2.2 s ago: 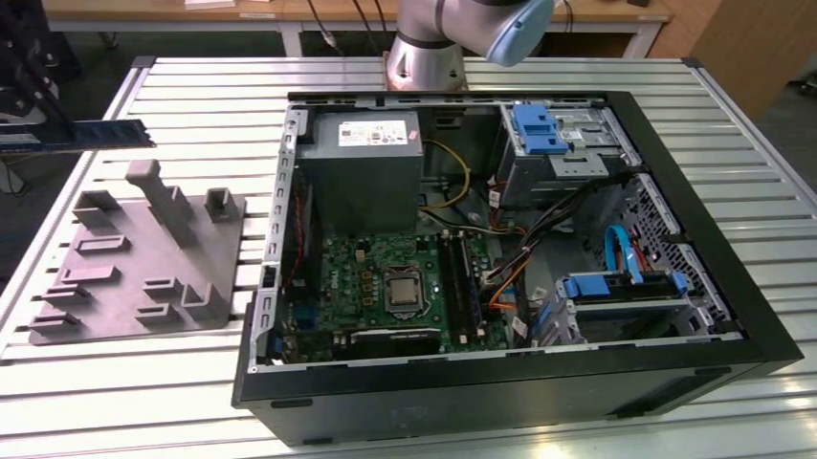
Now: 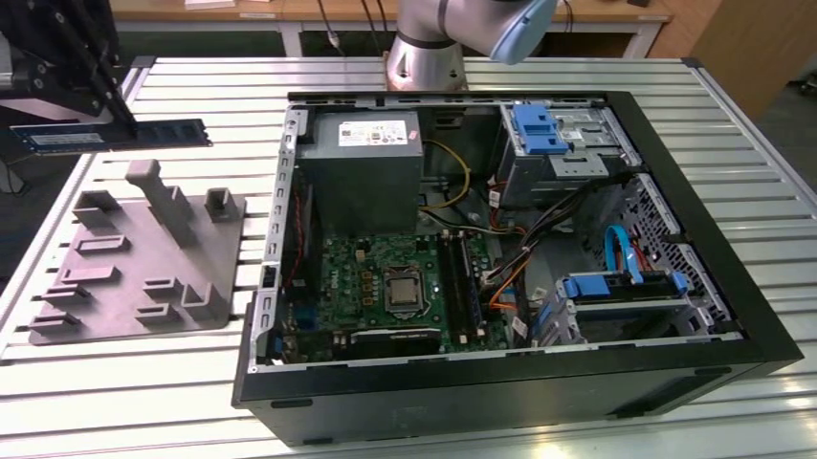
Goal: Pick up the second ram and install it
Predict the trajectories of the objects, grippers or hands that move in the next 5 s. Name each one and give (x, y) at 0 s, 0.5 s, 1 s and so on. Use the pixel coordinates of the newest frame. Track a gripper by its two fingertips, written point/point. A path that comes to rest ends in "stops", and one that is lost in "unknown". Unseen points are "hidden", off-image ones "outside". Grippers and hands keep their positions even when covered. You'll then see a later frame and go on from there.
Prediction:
blue RAM stick: (112, 135) (121, 135) (131, 135) (142, 135) (153, 135) (161, 136) (169, 136) (176, 136) (182, 137) (188, 137) (195, 138)
gripper: (119, 146)/(118, 150) (128, 146)/(127, 149) (138, 146)/(137, 149) (149, 145)/(147, 149) (159, 145)/(158, 149) (168, 145)/(167, 148) (175, 145)/(174, 148) (181, 145)/(180, 148) (190, 145)/(189, 149) (198, 146)/(197, 149) (203, 146)/(203, 150)

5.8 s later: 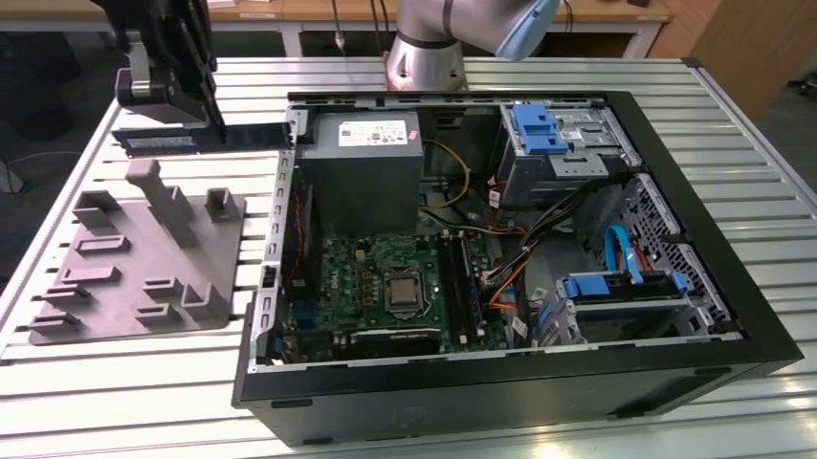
blue RAM stick: (204, 139) (210, 140) (218, 141) (235, 144) (253, 147) (267, 150) (278, 151) (289, 151) (300, 152) (310, 153) (320, 154)
gripper: (209, 146)/(208, 150) (214, 147)/(213, 151) (222, 148)/(222, 152) (238, 150)/(238, 154) (258, 154)/(258, 157) (275, 155)/(275, 158) (287, 156)/(287, 159) (297, 157)/(297, 160) (307, 157)/(307, 160) (316, 157)/(316, 161) (325, 158)/(325, 161)

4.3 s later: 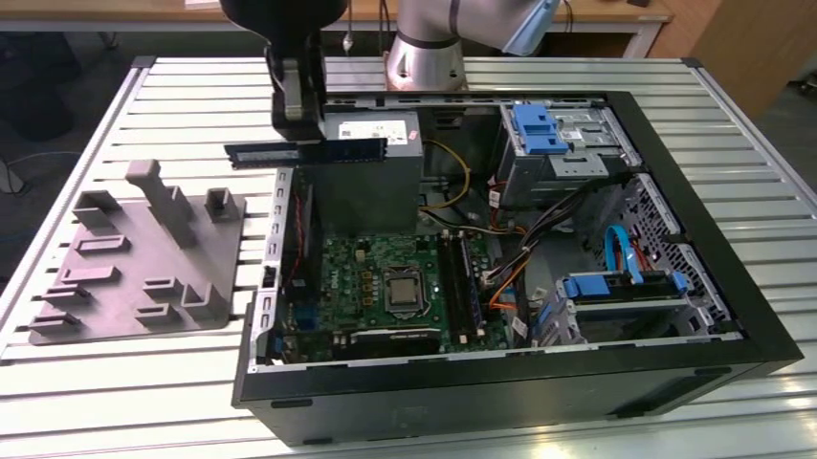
blue RAM stick: (306, 153) (316, 154) (326, 154) (338, 154) (349, 154) (358, 155) (367, 156) (376, 156) (385, 157) (397, 160) (410, 162)
gripper: (312, 157)/(312, 161) (322, 158)/(322, 161) (332, 158)/(332, 161) (345, 158)/(345, 161) (355, 157)/(356, 161) (365, 158)/(365, 161) (374, 158)/(374, 161) (383, 158)/(383, 161) (392, 158)/(393, 161) (404, 158)/(405, 161) (420, 159)/(421, 162)

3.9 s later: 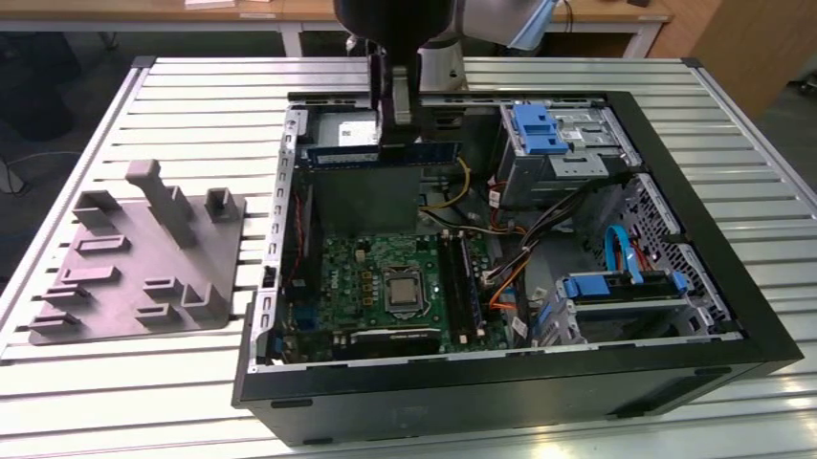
blue RAM stick: (383, 157) (395, 159) (407, 162) (419, 164) (427, 169) (427, 177) (428, 185) (428, 194) (429, 201) stops
gripper: (390, 158)/(391, 161) (401, 158)/(402, 161) (417, 159)/(417, 162) (433, 162)/(434, 165) (436, 169)/(437, 172) (436, 176)/(436, 179) (436, 185)/(437, 188) (438, 198)/(438, 201) (438, 203)/(438, 206) stops

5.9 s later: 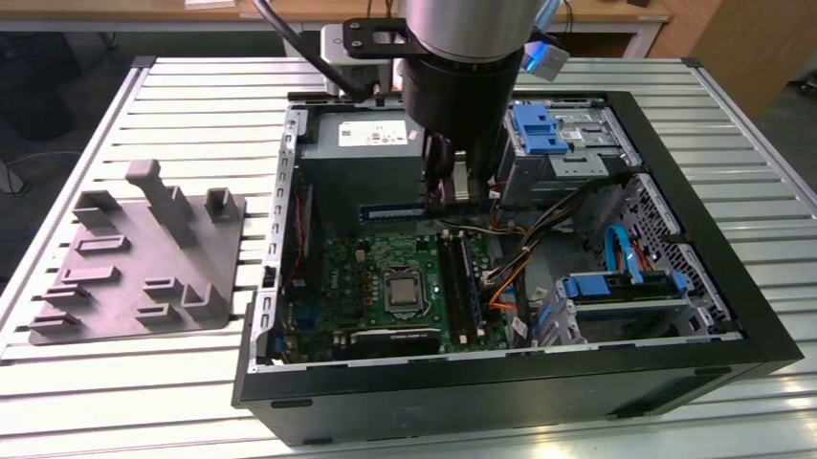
blue RAM stick: (429, 212) (429, 214) (429, 217) (430, 222) (431, 225) (433, 228) (436, 230) (438, 233) (440, 235) stops
gripper: (437, 212)/(438, 215) (437, 215)/(437, 218) (436, 218)/(437, 221) (436, 221)/(437, 225) (438, 226)/(439, 229) (439, 229)/(440, 232) (444, 231)/(444, 234) (446, 235)/(446, 238) (447, 239)/(448, 242) stops

